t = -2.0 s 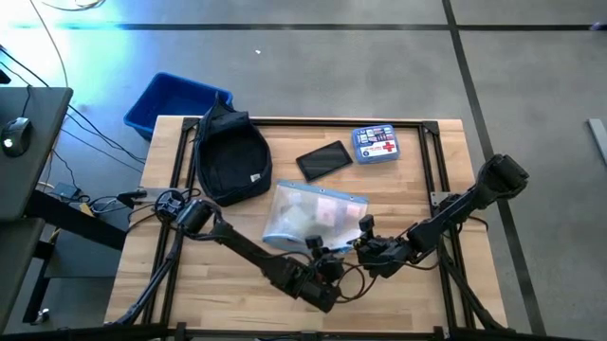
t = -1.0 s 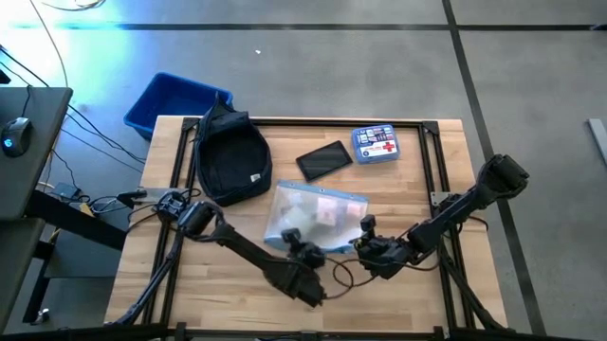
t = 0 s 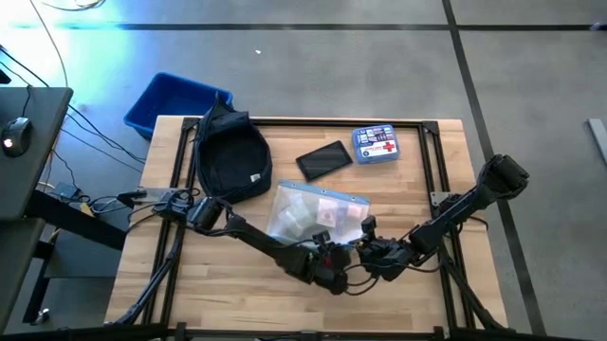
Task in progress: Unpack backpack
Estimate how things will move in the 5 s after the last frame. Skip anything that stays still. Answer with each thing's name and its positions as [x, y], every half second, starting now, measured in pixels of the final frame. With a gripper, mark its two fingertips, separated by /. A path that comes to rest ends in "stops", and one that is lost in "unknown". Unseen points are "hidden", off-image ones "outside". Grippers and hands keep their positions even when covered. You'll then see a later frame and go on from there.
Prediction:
clear zip pouch with blue trim: [318, 218] [317, 218] [319, 214] [332, 211] [338, 214] [323, 224] [325, 223] [333, 220] [333, 218] [328, 217] [340, 223]
robot's left gripper: [343, 251]/[347, 261] [348, 250]/[350, 256] [311, 235]/[311, 235] [272, 240]/[272, 240] [261, 242]/[261, 242] [274, 272]/[274, 272] [287, 256]/[287, 256] [311, 237]/[311, 237] [320, 258]/[320, 258] [322, 269]/[322, 269] [311, 292]/[312, 299]
robot's right gripper: [348, 244]/[348, 244] [348, 245]/[348, 245] [351, 245]/[351, 245] [375, 234]/[375, 234] [387, 240]/[387, 240] [361, 238]/[361, 238] [379, 235]/[377, 223] [352, 279]/[347, 262] [341, 244]/[341, 233] [330, 234]/[327, 221] [344, 229]/[344, 228]

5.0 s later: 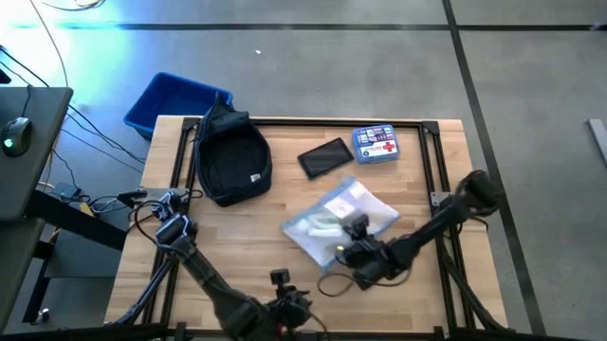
dark navy sling backpack: [231, 157] [231, 157] [231, 157] [231, 157] [240, 173] [256, 200] [271, 227] [277, 238] [278, 238] [276, 238] [262, 237]
clear zip pouch with blue trim: [340, 223] [358, 245] [364, 256] [370, 267] [361, 276] [342, 284] [323, 291] [295, 270] [266, 240] [264, 254] [257, 255]
robot's left gripper: [311, 292]/[312, 299] [299, 225]/[303, 232] [273, 189]/[277, 197] [247, 179]/[253, 189] [276, 216]/[276, 217] [300, 266]/[301, 275] [270, 290]/[271, 299] [258, 287]/[260, 296] [262, 289]/[264, 298] [257, 295]/[259, 304] [257, 292]/[260, 301]
robot's right gripper: [344, 229]/[344, 228] [370, 250]/[370, 249] [390, 267]/[390, 265] [392, 269]/[392, 267] [392, 269]/[392, 267] [382, 254]/[382, 252] [340, 279]/[340, 278] [304, 271]/[304, 269] [282, 233]/[281, 231] [286, 253]/[285, 251] [264, 247]/[264, 245]

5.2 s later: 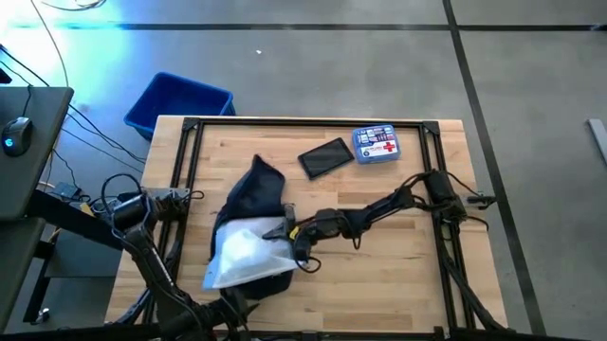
dark navy sling backpack: [253, 237] [259, 218] [269, 213] [279, 213] [283, 216] [290, 219] [297, 222] [303, 225] [305, 224] [306, 222] [319, 229]
clear zip pouch with blue trim: [252, 252] [250, 236] [254, 227] [262, 222] [268, 222] [277, 222] [285, 222] [293, 222] [291, 224] [288, 226] [298, 230]
robot's left gripper: [258, 293]/[260, 302] [266, 281]/[269, 290] [267, 255]/[269, 263] [265, 241]/[267, 250] [268, 247]/[268, 249] [278, 278]/[278, 278] [280, 292]/[280, 292] [279, 294]/[279, 294] [278, 293]/[278, 293] [272, 283]/[272, 283] [274, 281]/[274, 281]
robot's right gripper: [263, 240]/[263, 238] [267, 233]/[266, 232] [269, 234]/[269, 232] [273, 236]/[273, 236] [278, 236]/[278, 236] [285, 224]/[285, 224] [297, 208]/[297, 208] [313, 209]/[309, 206] [326, 219]/[316, 210] [316, 219]/[310, 211] [322, 235]/[316, 227]

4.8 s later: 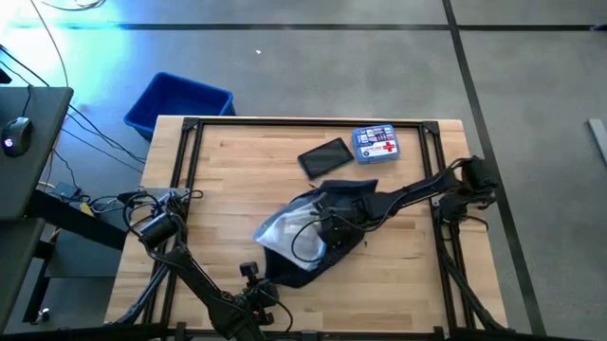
dark navy sling backpack: [318, 229] [321, 229] [319, 222] [311, 219] [312, 219] [313, 219] [316, 217] [319, 223] [321, 231] [325, 241] [330, 252]
clear zip pouch with blue trim: [297, 231] [299, 229] [299, 225] [287, 229] [287, 232] [289, 231] [297, 224] [297, 233] [296, 244] [303, 251] [309, 257]
robot's left gripper: [273, 282]/[273, 282] [268, 273]/[268, 273] [264, 265]/[264, 265] [287, 276]/[287, 276] [289, 274]/[289, 274] [287, 274]/[287, 274] [275, 275]/[275, 275] [275, 280]/[275, 280] [278, 278]/[278, 278] [277, 277]/[277, 277] [261, 275]/[261, 275]
robot's right gripper: [322, 227]/[317, 220] [324, 244]/[318, 237] [329, 215]/[327, 213] [311, 222]/[309, 218] [323, 241]/[311, 229] [306, 248]/[302, 236] [324, 238]/[324, 237] [338, 228]/[338, 228] [310, 232]/[310, 232] [279, 257]/[279, 257] [302, 265]/[302, 265]

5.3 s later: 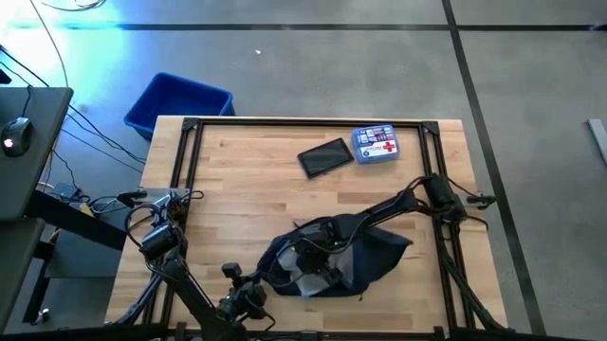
dark navy sling backpack: [332, 258] [337, 259] [333, 247] [320, 234] [311, 238] [314, 239] [328, 243] [333, 242] [309, 237] [297, 238] [290, 236]
clear zip pouch with blue trim: [313, 261] [316, 264] [312, 254] [300, 242] [292, 247] [295, 248] [308, 250] [314, 250] [298, 253] [288, 255] [287, 256]
robot's left gripper: [260, 271]/[260, 271] [277, 267]/[277, 267] [281, 279]/[281, 279] [277, 278]/[277, 278] [269, 280]/[272, 291] [291, 268]/[295, 278] [291, 226]/[296, 233] [290, 232]/[293, 238] [279, 256]/[283, 263] [281, 231]/[285, 237] [279, 206]/[281, 209]
robot's right gripper: [311, 275]/[311, 275] [311, 271]/[311, 271] [300, 253]/[300, 253] [306, 247]/[306, 247] [337, 256]/[337, 256] [303, 226]/[303, 226] [314, 239]/[314, 239] [363, 291]/[363, 291] [346, 247]/[346, 247] [334, 235]/[334, 235] [326, 214]/[326, 214]

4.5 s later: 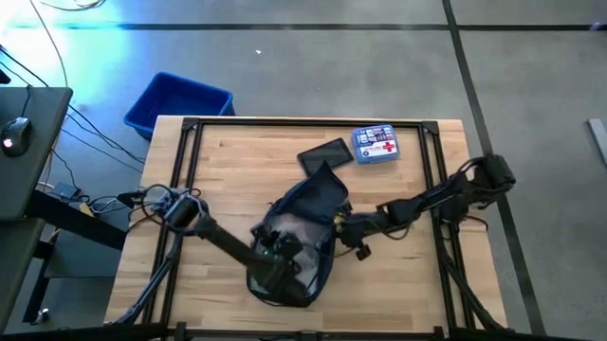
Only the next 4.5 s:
dark navy sling backpack: [297, 238] [290, 236] [290, 236] [289, 207] [273, 203] [273, 203] [273, 203] [270, 202] [266, 200] [265, 199]
clear zip pouch with blue trim: [288, 255] [287, 256] [287, 256] [288, 228] [276, 221] [276, 221] [276, 221] [271, 219] [266, 217] [265, 216]
black smartphone: [325, 158] [325, 158] [325, 158] [325, 158] [325, 158] [331, 179] [337, 200] [341, 210] [343, 211] [347, 212]
robot's left gripper: [281, 231]/[285, 237] [279, 206]/[281, 209] [299, 231]/[299, 231] [293, 206]/[293, 206] [270, 191]/[270, 191] [301, 193]/[302, 195] [335, 207]/[335, 207] [338, 232]/[338, 232] [326, 233]/[326, 233] [325, 230]/[325, 230]
robot's right gripper: [334, 235]/[334, 235] [326, 214]/[326, 214] [330, 198]/[330, 198] [331, 193]/[331, 193] [341, 160]/[341, 160] [330, 168]/[330, 168] [336, 201]/[336, 201] [362, 190]/[363, 188] [356, 198]/[360, 191] [354, 209]/[356, 203]

